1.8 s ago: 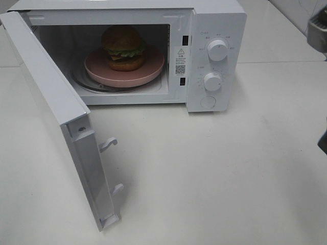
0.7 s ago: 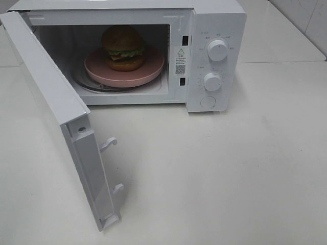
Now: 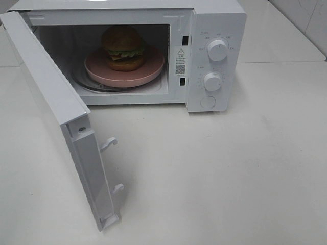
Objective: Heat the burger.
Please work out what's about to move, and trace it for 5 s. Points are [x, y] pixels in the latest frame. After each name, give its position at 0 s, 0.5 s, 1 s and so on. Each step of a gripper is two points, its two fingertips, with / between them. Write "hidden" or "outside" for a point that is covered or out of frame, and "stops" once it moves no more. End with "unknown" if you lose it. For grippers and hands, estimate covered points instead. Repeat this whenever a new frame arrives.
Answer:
white microwave door: [59, 114] [59, 114] [59, 114] [59, 114] [59, 114] [59, 114] [59, 114] [59, 114] [67, 109] [85, 94] [104, 75]
left gripper: outside outside outside outside outside outside outside [1, 95]/[2, 97] [23, 92]/[25, 96] [48, 92]/[50, 96] [70, 88]/[72, 92]

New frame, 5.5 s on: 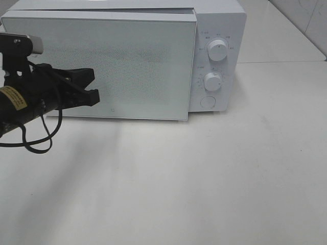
left gripper: [91, 72]/[94, 76] [125, 65]/[128, 69] [149, 59]/[151, 62] [174, 60]/[176, 63] [184, 59]/[186, 62] [181, 56]/[183, 59] [168, 66]/[171, 69] [163, 94]/[167, 98] [107, 105]/[110, 109] outside outside

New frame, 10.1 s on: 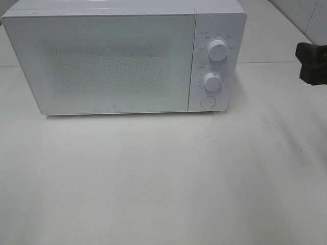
right gripper: [298, 49]/[326, 49] [281, 62]/[321, 60] [249, 81]/[292, 80] [217, 79]/[258, 79] [198, 81]/[238, 80] [188, 84]/[227, 82] [189, 82]/[228, 81] [192, 81]/[227, 80] [203, 80]/[221, 80] [203, 80]/[221, 81] [206, 76]/[218, 87]

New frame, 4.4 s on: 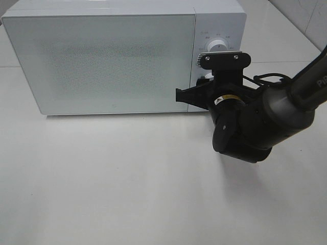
right gripper: [203, 80]/[221, 80] [205, 77]/[219, 86] [211, 73]/[212, 90] [212, 73]/[211, 90] [210, 71]/[210, 90] [201, 63]/[205, 89] [192, 54]/[200, 88] [171, 79]/[183, 71] [191, 82]/[208, 60] [228, 95]/[245, 76] [258, 109]/[263, 104]

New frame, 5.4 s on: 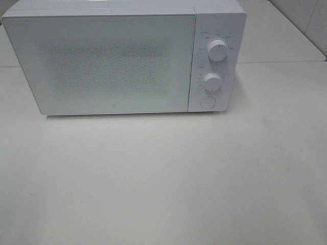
right gripper: outside outside outside outside outside outside outside outside outside [301, 35]/[325, 27] [295, 43]/[325, 44]

